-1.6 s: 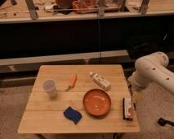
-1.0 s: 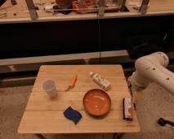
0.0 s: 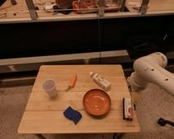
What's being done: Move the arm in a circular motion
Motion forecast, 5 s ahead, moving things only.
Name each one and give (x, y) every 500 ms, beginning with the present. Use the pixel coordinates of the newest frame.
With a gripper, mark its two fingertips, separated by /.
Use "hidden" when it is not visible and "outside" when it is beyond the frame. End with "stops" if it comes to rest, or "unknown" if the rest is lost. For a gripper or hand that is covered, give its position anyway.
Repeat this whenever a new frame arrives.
robot's right gripper: (134, 100)/(128, 80) (125, 102)/(119, 82) (117, 104)/(110, 83) (109, 106)/(101, 85) (98, 105)/(89, 85) (94, 101)/(85, 82) (91, 97)/(81, 78) (89, 91)/(80, 74) (89, 87)/(81, 70) (94, 86)/(87, 69) (99, 86)/(94, 69)

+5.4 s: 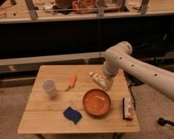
robot's right gripper: (106, 87)/(101, 69) (112, 91)/(108, 73) (111, 93)/(108, 74) (109, 96)/(105, 76) (103, 99)/(98, 79) (97, 99)/(92, 78) (92, 95)/(87, 75) (88, 91)/(84, 72) (88, 88)/(86, 69) (91, 86)/(91, 68) (95, 84)/(95, 67)

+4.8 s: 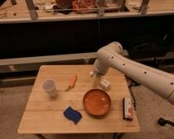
robot's right gripper: (93, 85)/(93, 67) (96, 84)/(97, 67) (102, 86)/(103, 69) (105, 90)/(108, 72) (105, 91)/(107, 73) (102, 93)/(104, 75) (99, 96)/(101, 77) (95, 95)/(97, 77) (91, 94)/(94, 76) (91, 92)/(95, 74) (95, 92)/(99, 74)

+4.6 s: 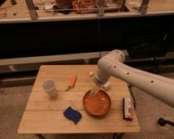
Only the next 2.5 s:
robot's right gripper: (92, 92)/(95, 74) (94, 92)/(98, 75) (94, 92)/(100, 75) (94, 93)/(99, 75) (92, 91)/(98, 75) (93, 91)/(100, 74)

